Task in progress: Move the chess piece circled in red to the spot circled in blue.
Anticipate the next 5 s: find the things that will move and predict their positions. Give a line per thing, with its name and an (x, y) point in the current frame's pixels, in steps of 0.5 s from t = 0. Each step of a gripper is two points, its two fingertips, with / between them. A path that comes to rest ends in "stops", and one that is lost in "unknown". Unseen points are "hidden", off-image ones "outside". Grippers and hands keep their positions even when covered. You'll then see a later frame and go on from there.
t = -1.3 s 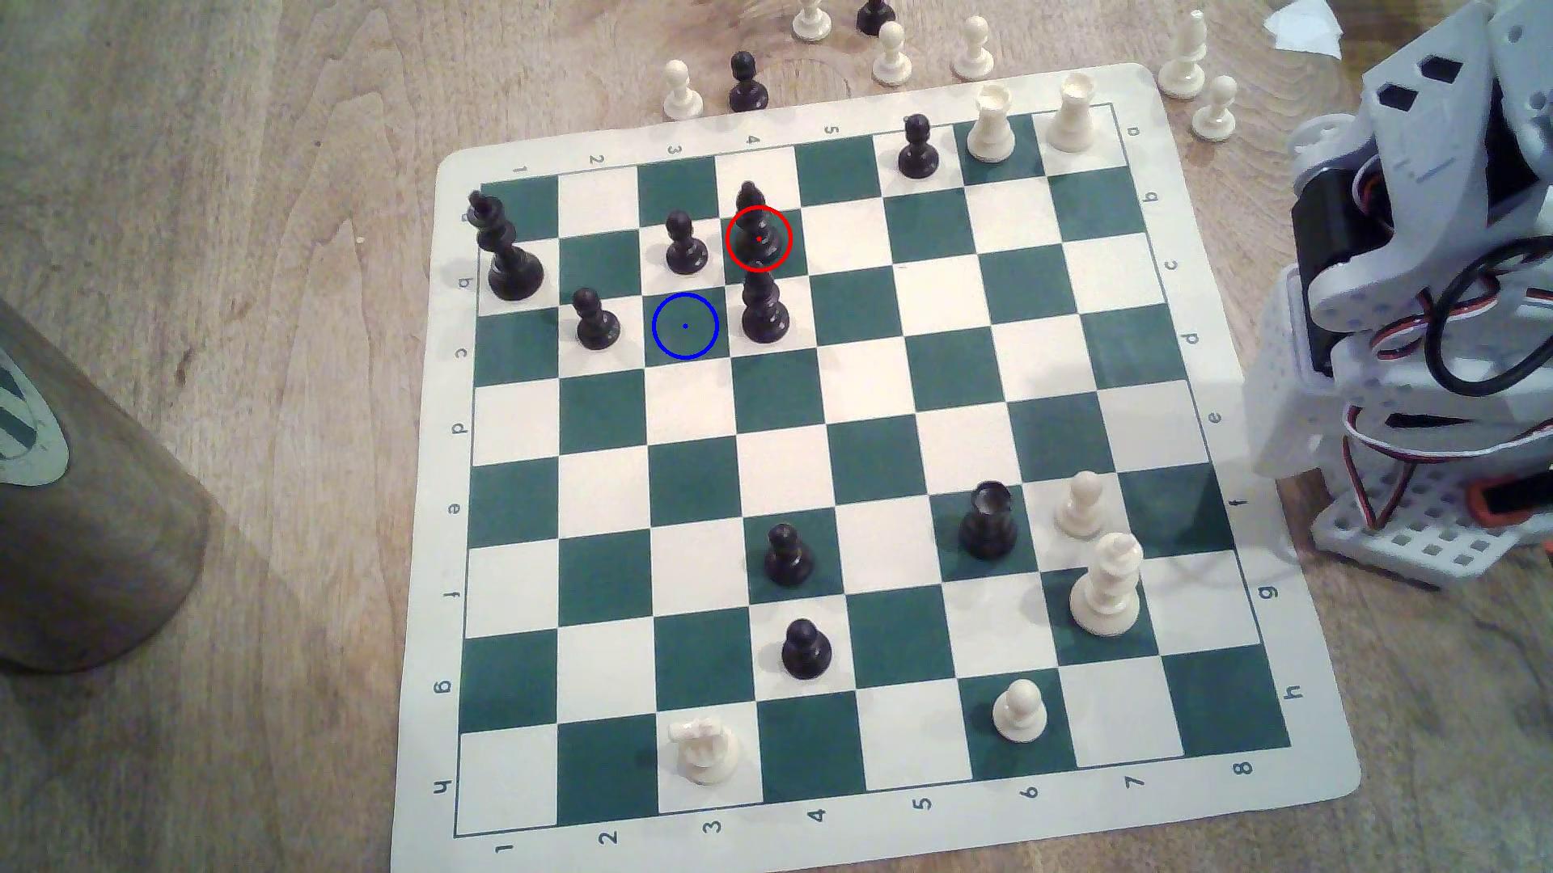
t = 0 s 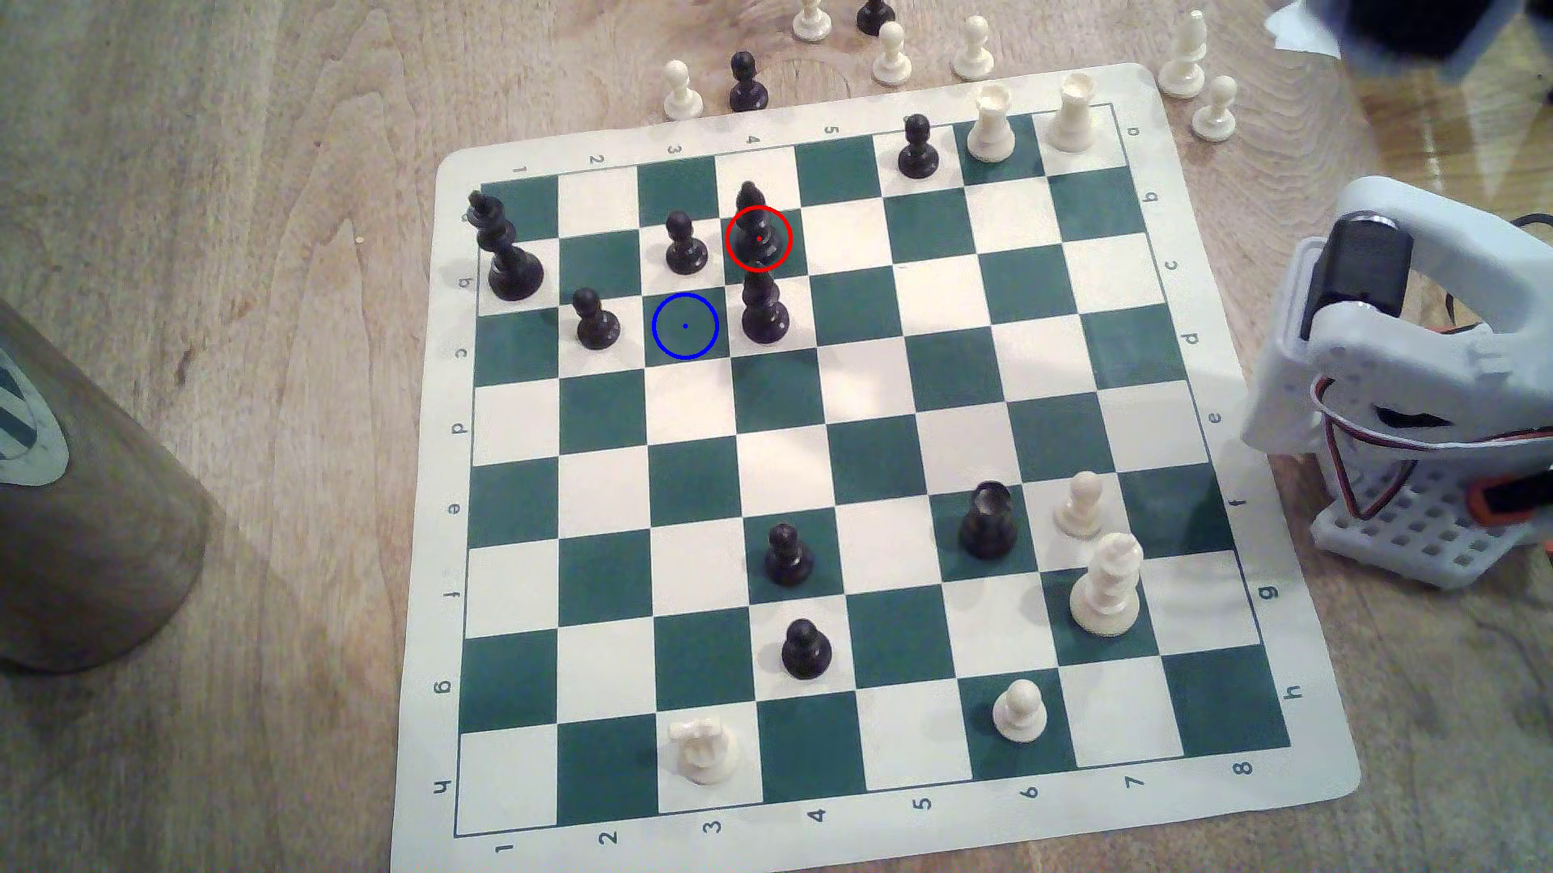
black chess bishop: (757, 228) (757, 228) (757, 228) (757, 228) (757, 228) (757, 228) (757, 228) (757, 228) (757, 228) (757, 213) (750, 184)
gripper: outside (1021, 135)/(1021, 136) (870, 171)/(859, 197) (787, 190)/(773, 213) (778, 212)/(763, 235) (758, 207)/(743, 230) (737, 193)/(719, 218) (731, 192)/(713, 217) (745, 208)/(736, 223) (751, 184)/(742, 198) (739, 169)/(729, 185)

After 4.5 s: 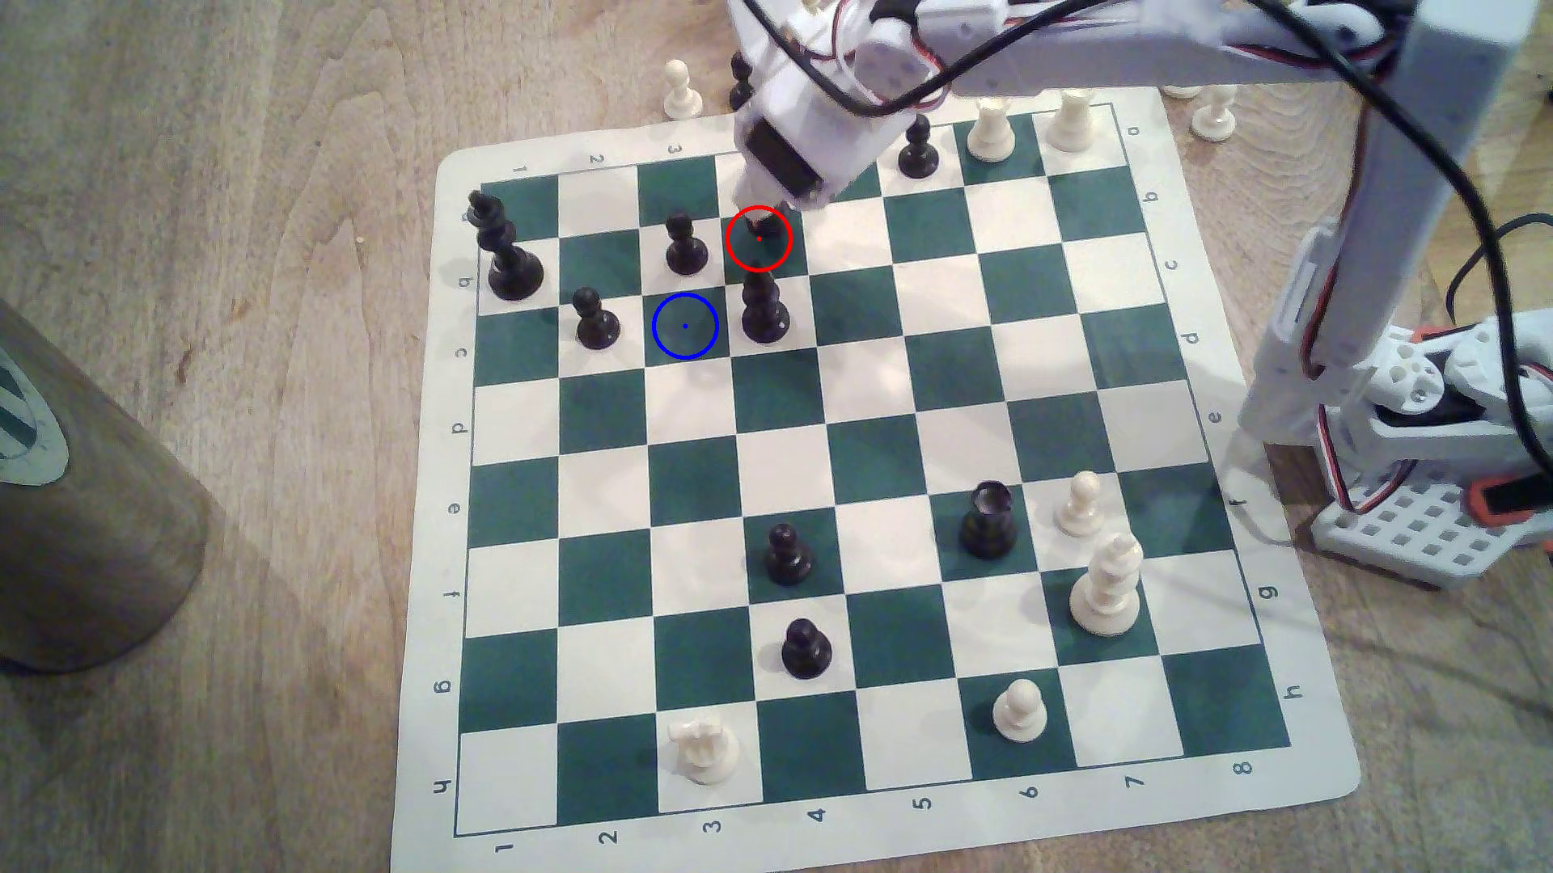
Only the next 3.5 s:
black chess bishop: (757, 213) (750, 184) (672, 235) (678, 276) (683, 302) stops
gripper: (751, 184)/(742, 198) (739, 169)/(729, 185) (657, 218)/(648, 235) (653, 281)/(645, 297) (666, 280)/(658, 296) (672, 291)/(664, 307) (670, 292)/(652, 328) (665, 269)/(645, 312)

